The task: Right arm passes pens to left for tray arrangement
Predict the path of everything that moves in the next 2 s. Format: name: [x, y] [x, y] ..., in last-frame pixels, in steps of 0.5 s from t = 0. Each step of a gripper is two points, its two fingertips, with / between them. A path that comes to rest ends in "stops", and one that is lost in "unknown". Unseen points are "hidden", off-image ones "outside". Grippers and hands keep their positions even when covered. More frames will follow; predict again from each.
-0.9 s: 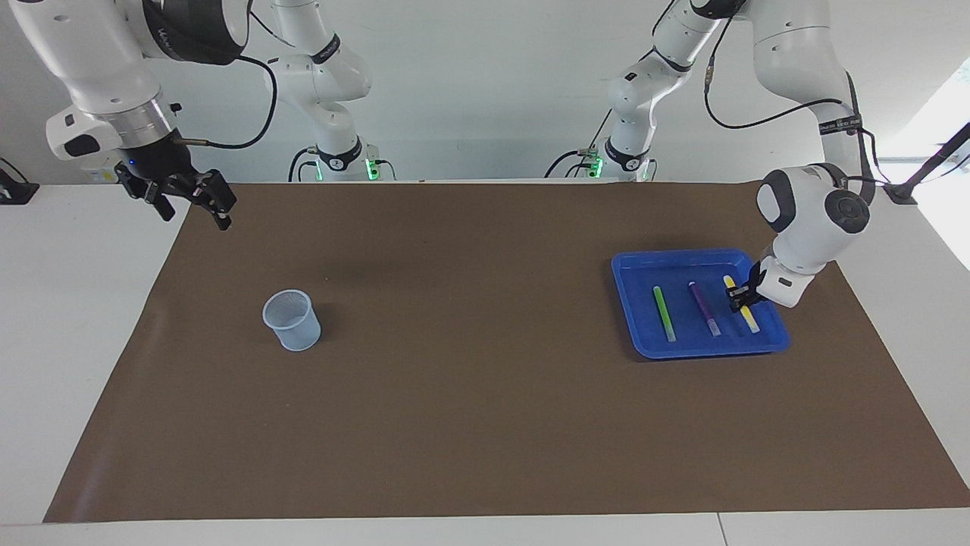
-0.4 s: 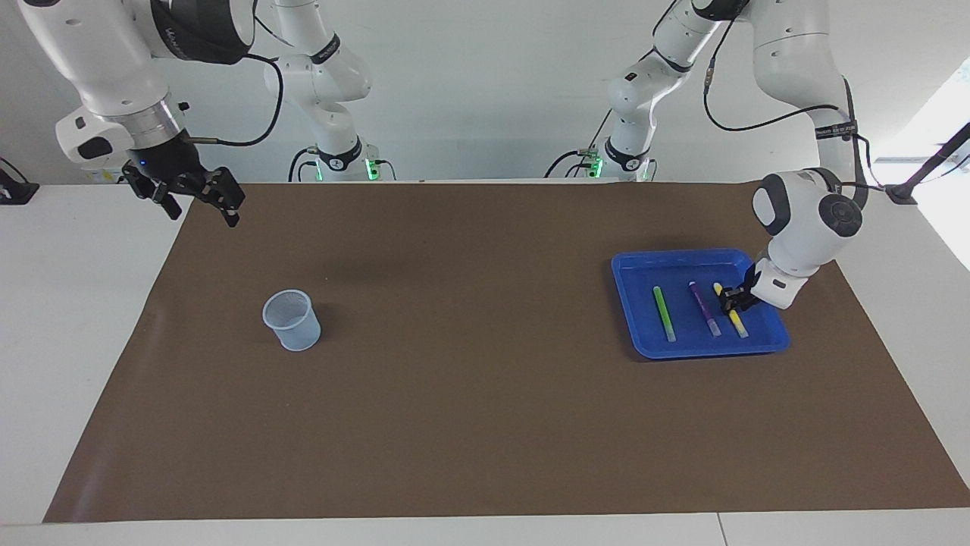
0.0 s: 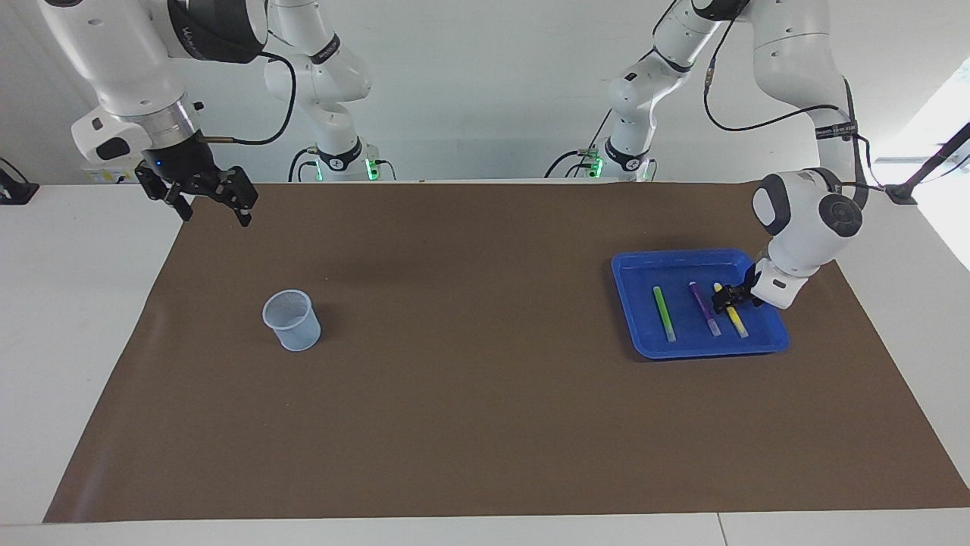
robot's left gripper: [721, 311]/[757, 304] [730, 311]/[767, 303] [724, 307]/[765, 301] [701, 296]/[742, 290] [707, 220]/[755, 216]
robot's right gripper: [190, 217]/[245, 222] [193, 217]/[248, 222] [196, 211]/[250, 216] [193, 199]/[249, 202] [197, 202]/[253, 205]

